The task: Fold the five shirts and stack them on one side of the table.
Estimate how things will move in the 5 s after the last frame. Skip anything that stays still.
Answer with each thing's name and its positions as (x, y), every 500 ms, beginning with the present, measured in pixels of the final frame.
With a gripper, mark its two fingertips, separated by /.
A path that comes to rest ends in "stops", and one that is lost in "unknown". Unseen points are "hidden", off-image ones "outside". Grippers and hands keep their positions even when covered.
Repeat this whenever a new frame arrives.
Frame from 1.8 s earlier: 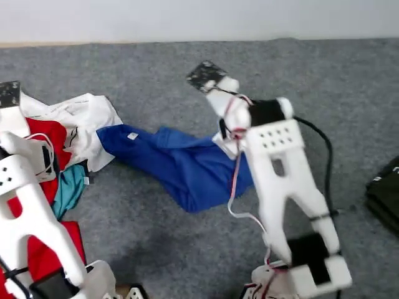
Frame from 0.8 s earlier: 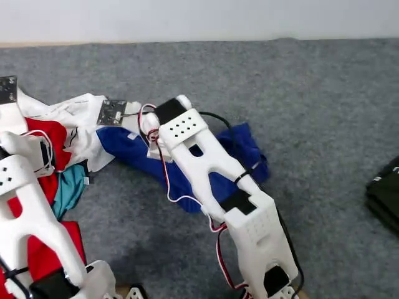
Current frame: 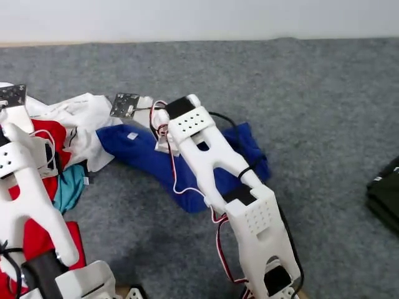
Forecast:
blue T-shirt: (193, 161) (193, 161) (194, 160) (195, 159) (196, 157) (198, 152) (209, 141) (225, 128) (215, 162) (215, 175) (215, 176)
left gripper: (46, 173)/(62, 173) (46, 174)/(62, 173) (46, 174)/(62, 173) (46, 174)/(62, 173) (46, 174)/(62, 173) (49, 172)/(67, 172) (66, 160)/(88, 162) (84, 142)/(107, 146) (110, 136)/(134, 143) (154, 132)/(178, 142) (204, 132)/(228, 148)
right gripper: (163, 145)/(167, 131) (163, 135)/(165, 131) (175, 130)/(177, 126) (185, 127)/(187, 123) (187, 116)/(190, 113) (191, 98)/(194, 94) (222, 77)/(226, 74) (281, 78)/(286, 74) (295, 177)/(300, 172) (298, 223)/(303, 218) (300, 224)/(305, 219)

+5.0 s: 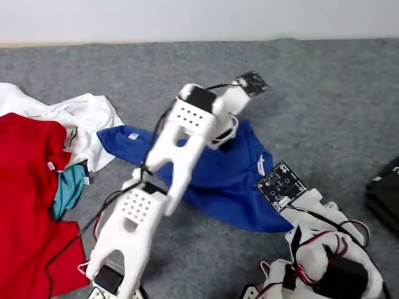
blue T-shirt: (215, 176) (215, 176) (214, 167) (202, 131) (194, 113) (192, 123) (190, 133) (190, 133) (190, 133) (186, 131) (180, 129)
left gripper: (204, 132)/(228, 148) (223, 136)/(231, 142) (223, 115)/(227, 117) (181, 68)/(186, 69) (151, 52)/(156, 53) (138, 83)/(143, 84) (126, 114)/(130, 115) (124, 115)/(128, 116) (124, 115)/(128, 116) (118, 111)/(121, 112) (107, 104)/(110, 105)
right gripper: (300, 224)/(305, 219) (300, 224)/(305, 219) (299, 223)/(313, 211) (316, 213)/(335, 203) (312, 204)/(332, 193) (274, 194)/(291, 181) (237, 185)/(250, 168) (208, 173)/(220, 155) (199, 170)/(207, 159) (204, 154)/(209, 148) (213, 128)/(216, 125)

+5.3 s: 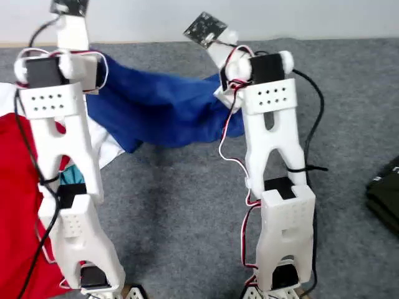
blue T-shirt: (170, 108) (162, 74) (201, 116) (229, 135) (256, 155) (251, 156) (279, 168) (287, 173) (289, 175) stops
left gripper: (85, 62)/(90, 62) (53, 16)/(60, 17) (44, 32)/(52, 34) (53, 49)/(62, 49) (62, 65)/(71, 65) (78, 85)/(88, 86) (97, 110)/(113, 115) (136, 122)/(155, 131) (180, 131)/(201, 145) (209, 137)/(228, 153) (229, 141)/(238, 151)
right gripper: (227, 91)/(231, 87) (282, 59)/(288, 54) (350, 59)/(358, 54) (332, 70)/(340, 64) (313, 82)/(323, 74) (296, 74)/(304, 68) (360, 112)/(366, 111) (380, 128)/(384, 127) (388, 138)/(393, 138) (387, 139)/(391, 139) (383, 136)/(388, 136)

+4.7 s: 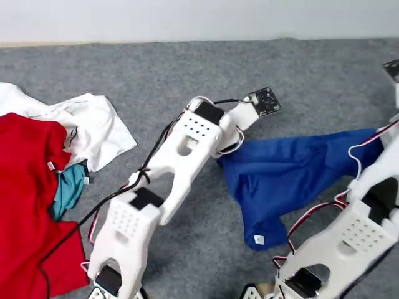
blue T-shirt: (290, 176) (290, 176) (290, 176) (289, 175) (288, 174) (287, 173) (284, 137) (273, 104) (258, 106) (237, 142) (215, 165)
left gripper: (217, 138)/(234, 156) (236, 143)/(241, 148) (241, 145)/(245, 149) (242, 140)/(246, 143) (243, 134)/(246, 138) (243, 128)/(247, 132) (238, 82)/(243, 86) (195, 31)/(203, 36) (144, 5)/(153, 11) (89, 27)/(99, 34) (31, 51)/(44, 59)
right gripper: (383, 136)/(388, 136) (383, 136)/(388, 136) (380, 135)/(385, 135) (379, 134)/(384, 134) (378, 133)/(383, 133) (377, 132)/(382, 132) (382, 100)/(387, 99) (386, 82)/(392, 79) (392, 98)/(397, 94) (398, 147)/(398, 145) (398, 178)/(398, 178)

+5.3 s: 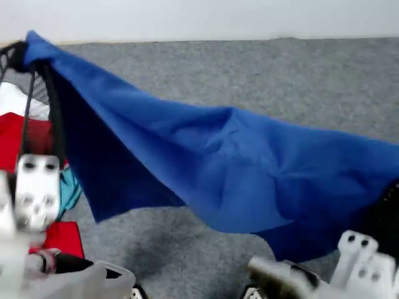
blue T-shirt: (213, 161) (233, 149) (235, 148) (215, 192) (232, 169) (235, 154) (238, 139) (241, 125) (242, 114) (244, 111) (246, 126)
left gripper: (24, 47)/(37, 57) (95, 39)/(105, 45) (86, 66)/(95, 71) (75, 105)/(85, 111) (122, 85)/(130, 91) (140, 67)/(146, 72) (158, 49)/(163, 53) (171, 30)/(176, 34) (168, 20)/(173, 24) (165, 30)/(171, 33) (163, 71)/(167, 75)
right gripper: (398, 174)/(398, 174) (373, 146)/(384, 140) (368, 156)/(380, 150) (370, 178)/(382, 172) (353, 143)/(362, 138) (344, 119)/(352, 115) (335, 94)/(342, 92) (328, 72)/(334, 70) (326, 59)/(331, 57) (322, 57)/(327, 55) (306, 87)/(311, 84)

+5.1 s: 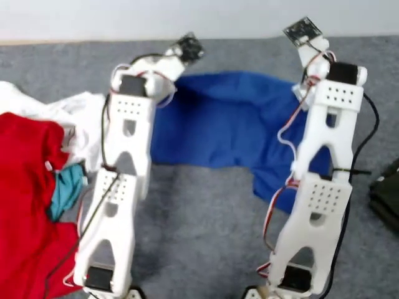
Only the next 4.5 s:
blue T-shirt: (246, 130) (247, 134) (247, 137) (247, 140) stops
left gripper: (162, 80)/(166, 83) (158, 85)/(162, 88) (153, 90)/(157, 93) (157, 97)/(162, 101) (159, 100)/(167, 107) (160, 98)/(172, 108) (164, 97)/(178, 108) stops
right gripper: (303, 93)/(307, 90) (300, 102)/(304, 99) (296, 110)/(300, 107) (298, 124)/(301, 121) (299, 134)/(305, 126) (292, 145)/(302, 132) (282, 161)/(293, 146) (282, 166)/(292, 151) (285, 168)/(292, 158) (286, 166)/(290, 161)

